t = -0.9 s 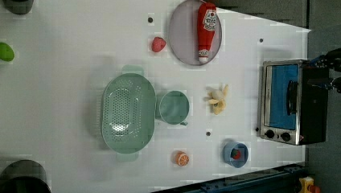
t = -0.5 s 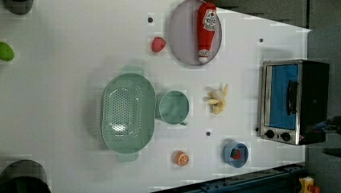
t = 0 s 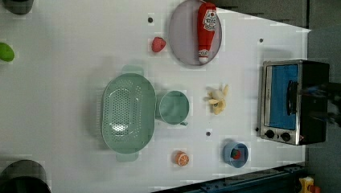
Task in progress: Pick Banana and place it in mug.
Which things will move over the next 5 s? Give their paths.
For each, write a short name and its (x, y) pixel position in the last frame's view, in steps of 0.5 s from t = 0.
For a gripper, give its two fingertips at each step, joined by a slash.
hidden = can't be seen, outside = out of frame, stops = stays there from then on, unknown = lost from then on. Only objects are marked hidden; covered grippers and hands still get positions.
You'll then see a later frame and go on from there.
peeled toy banana: (218, 100) (218, 100) (218, 100) (217, 99) (217, 95) (240, 94) (284, 80) (218, 103) (190, 110) (182, 108) (174, 107)
black robot gripper: (298, 92)/(310, 115) (239, 99)/(255, 111) (219, 103)/(235, 112) (205, 105)/(219, 111) (209, 102)/(218, 106) (233, 103)/(243, 106) (271, 92)/(282, 98) (206, 116)/(220, 123) (190, 118)/(205, 128) (193, 112)/(210, 124) (197, 105)/(216, 121)

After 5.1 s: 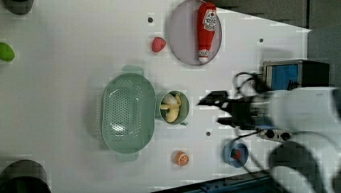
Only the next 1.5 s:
black robot gripper: (198, 104)/(217, 120) (287, 91)/(301, 117) (308, 99)/(323, 125) (311, 98)/(326, 123)

